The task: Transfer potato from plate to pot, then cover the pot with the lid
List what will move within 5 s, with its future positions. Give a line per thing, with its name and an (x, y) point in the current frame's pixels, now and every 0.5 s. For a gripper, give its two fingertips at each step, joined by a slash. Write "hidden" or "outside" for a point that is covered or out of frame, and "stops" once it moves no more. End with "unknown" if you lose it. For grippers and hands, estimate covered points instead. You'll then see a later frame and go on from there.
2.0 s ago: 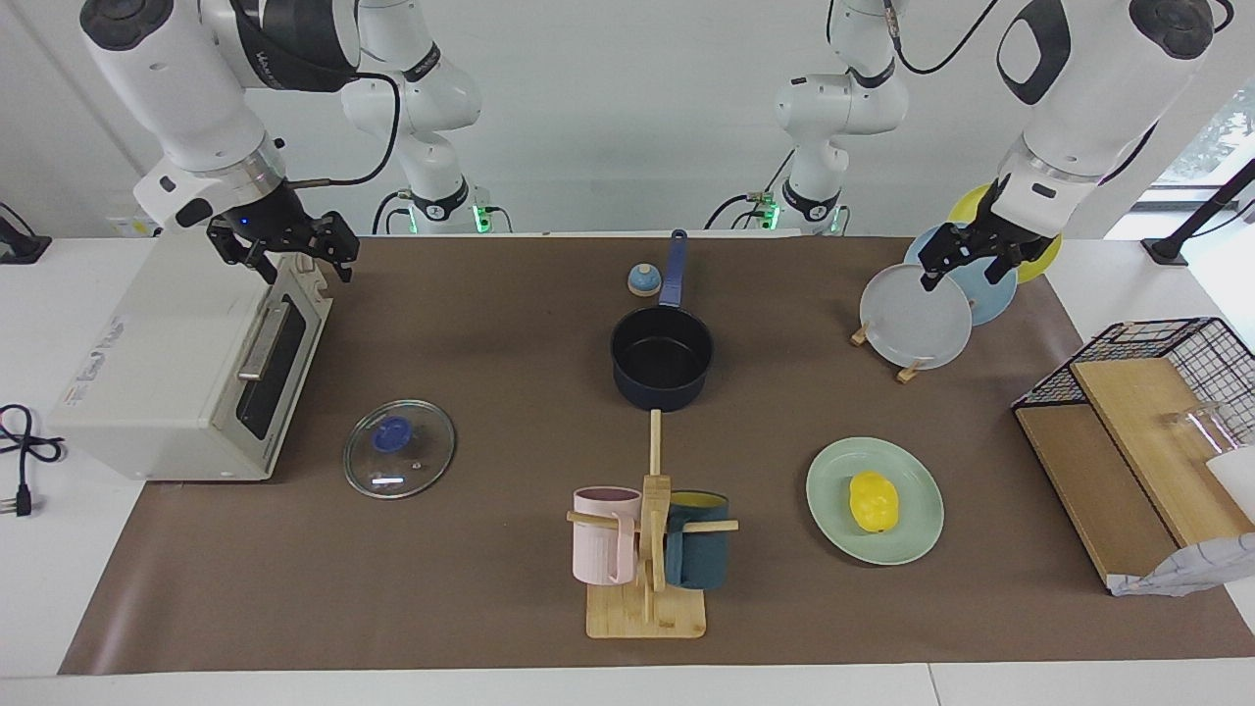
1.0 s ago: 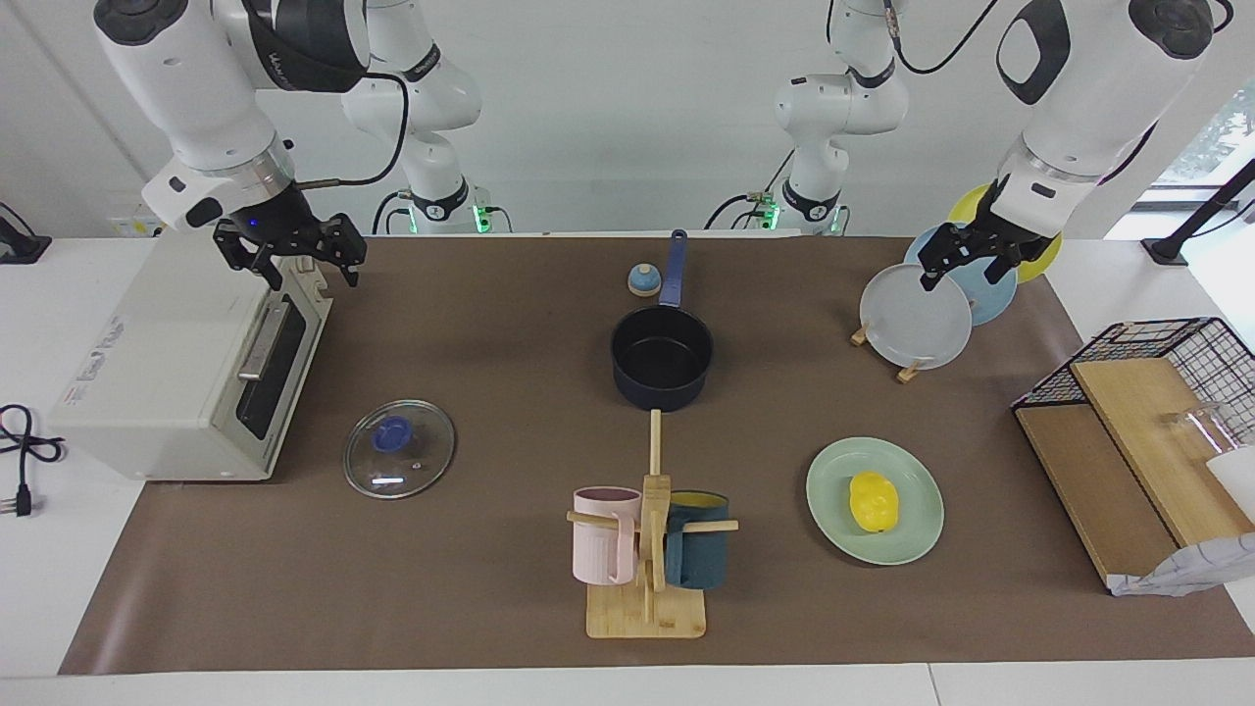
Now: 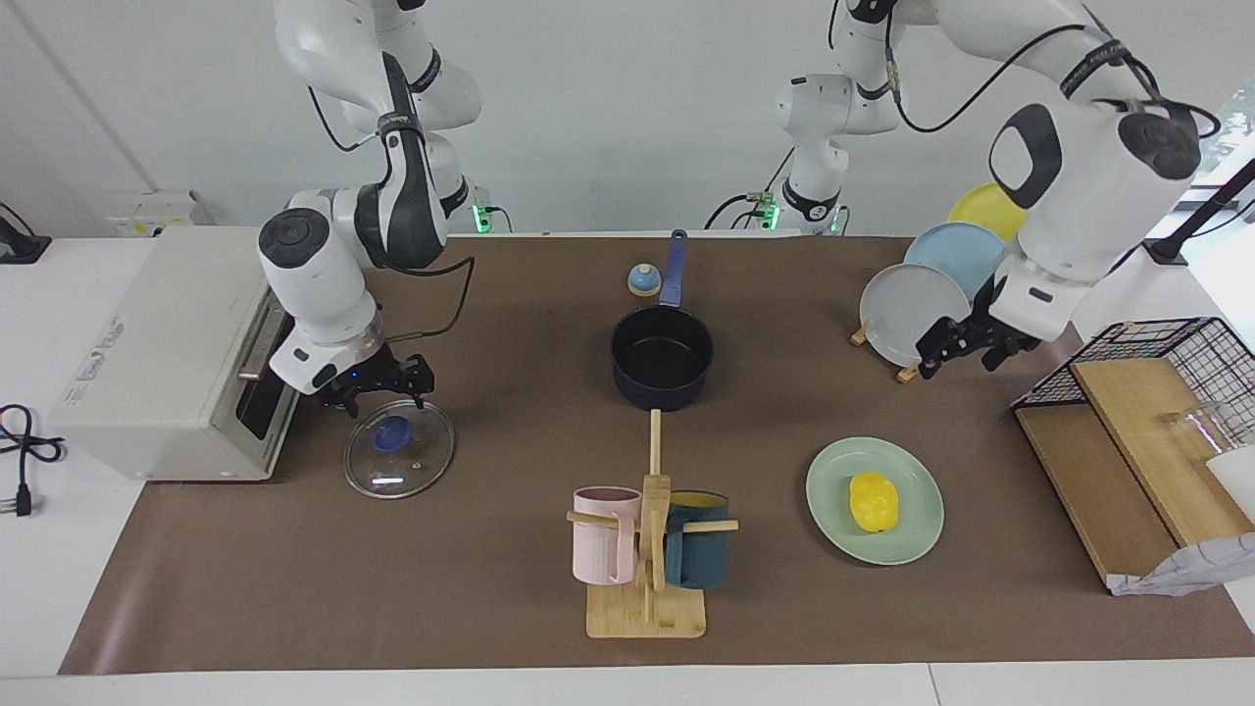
yellow potato: (873, 502) (873, 502) (873, 502) (875, 506) (876, 504) (876, 483) (820, 377) (703, 332) (675, 336) (665, 350) (660, 353)
glass lid with blue knob: (400, 447) (400, 447) (400, 447) (400, 447) (395, 436) (383, 380) (376, 351) stops
robot's left gripper: (928, 406)/(986, 396) (894, 477)/(950, 471) (869, 487)/(926, 484) (852, 498)/(907, 496) (853, 501)/(906, 500) (862, 486)/(900, 485) (796, 369)/(835, 367) (672, 330)/(708, 329) (654, 339)/(689, 337) (643, 355)/(677, 352) (638, 357)/(671, 354)
robot's right gripper: (360, 417)/(420, 409) (361, 439)/(419, 430) (362, 443)/(419, 434) (371, 444)/(412, 437) (372, 437)/(413, 429) (351, 370)/(398, 358) (344, 347)/(393, 335) stops

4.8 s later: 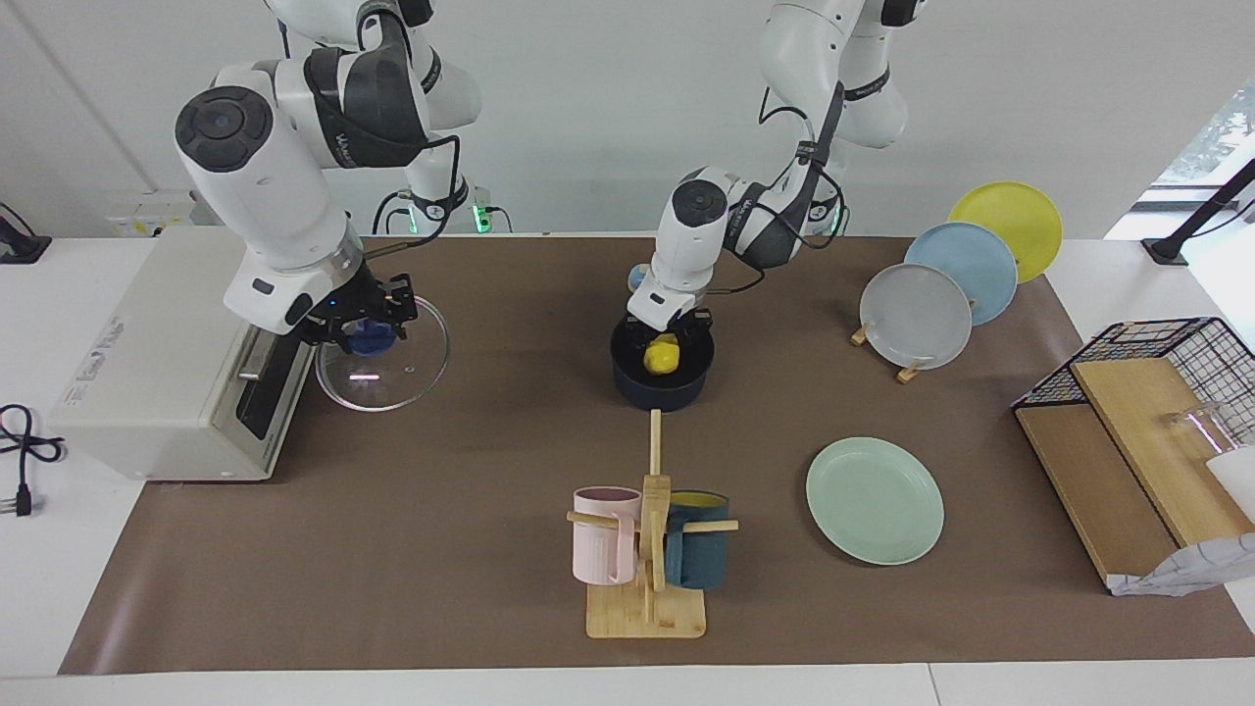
glass lid with blue knob: (380, 353) (381, 353) (384, 353) (528, 335) (629, 333) (655, 339) stops
robot's left gripper: (638, 356)/(671, 354) (635, 357)/(676, 354) (685, 341)/(739, 333) (889, 305)/(948, 300) (935, 276)/(998, 273) (930, 270)/(993, 266) (923, 283)/(985, 280) stops
robot's right gripper: (351, 348)/(399, 335) (351, 348)/(399, 335) (360, 348)/(408, 335) (555, 321)/(599, 309) (627, 339)/(665, 327) (639, 330)/(674, 320) (645, 333)/(679, 322) (648, 340)/(682, 329) (648, 341)/(682, 331) (646, 343)/(683, 332) (616, 346)/(670, 335)

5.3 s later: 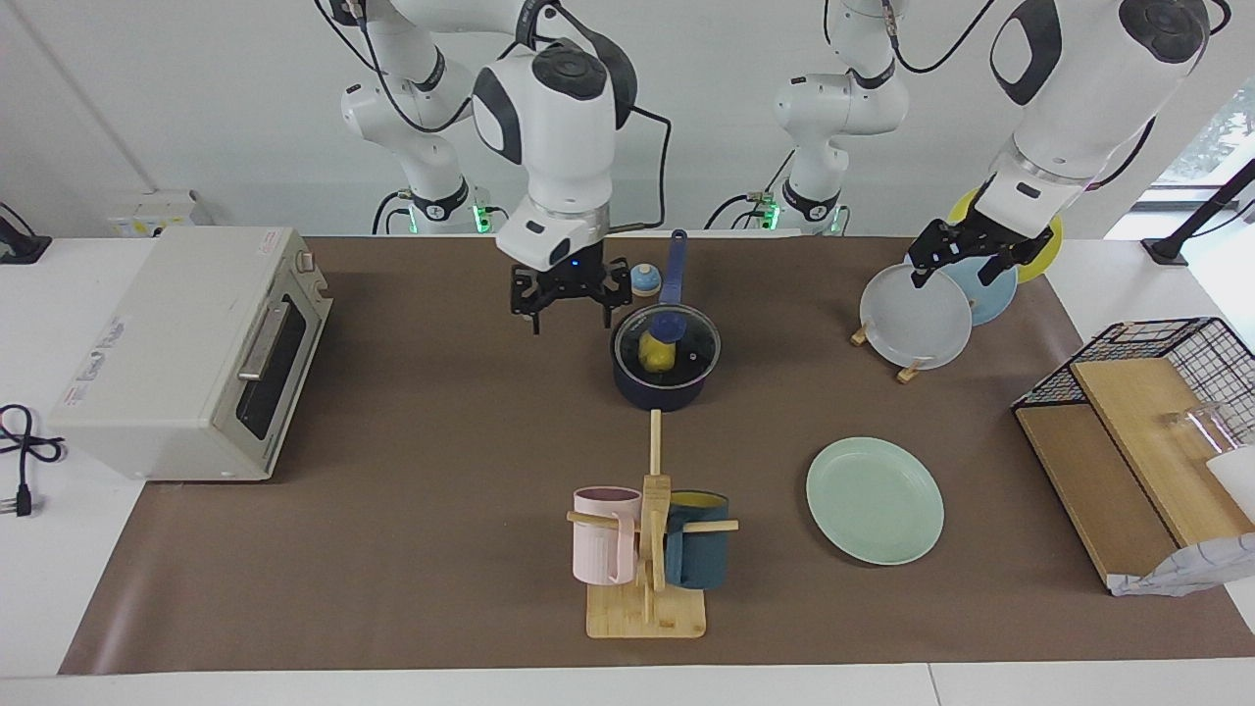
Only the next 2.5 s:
robot's right gripper: (538, 331)/(602, 326) (404, 288)/(474, 289) (325, 285)/(397, 286) (292, 285)/(361, 289) stops

